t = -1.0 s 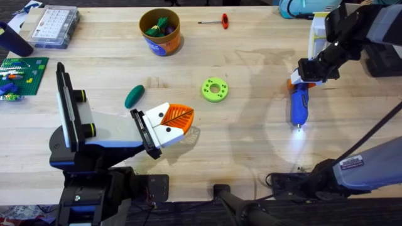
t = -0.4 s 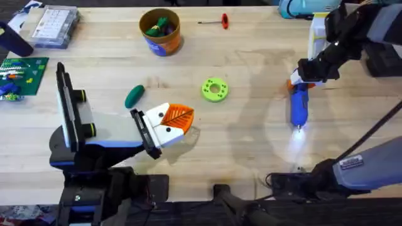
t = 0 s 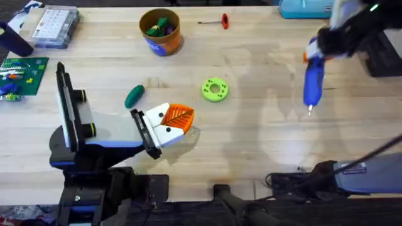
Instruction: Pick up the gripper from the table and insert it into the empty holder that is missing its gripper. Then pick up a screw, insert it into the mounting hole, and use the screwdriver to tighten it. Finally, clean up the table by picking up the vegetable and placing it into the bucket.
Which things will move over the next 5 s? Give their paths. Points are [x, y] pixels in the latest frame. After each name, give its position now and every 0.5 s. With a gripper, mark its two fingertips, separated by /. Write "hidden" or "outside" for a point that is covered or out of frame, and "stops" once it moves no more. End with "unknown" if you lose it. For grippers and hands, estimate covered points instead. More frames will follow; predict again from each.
blue electric screwdriver: [314, 74] [337, 26] [320, 0] hidden hidden hidden hidden hidden [147, 3] [140, 16] [136, 28]
right gripper: [305, 58]/[324, 59] outside outside outside outside outside outside outside outside outside [109, 5]/[117, 0]

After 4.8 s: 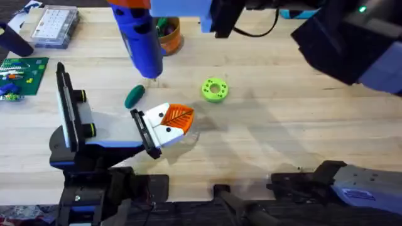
blue electric screwdriver: [136, 24] [137, 34] [134, 42] [129, 47] [128, 53] [129, 57] [130, 58] [131, 59] [131, 59] [132, 60] [126, 42]
right gripper: [109, 0]/[118, 0] [109, 13]/[116, 0] [106, 29]/[113, 5] [103, 43]/[110, 13] [105, 56]/[112, 24] [109, 61]/[115, 29] [111, 62]/[116, 31] [112, 64]/[117, 33] stops

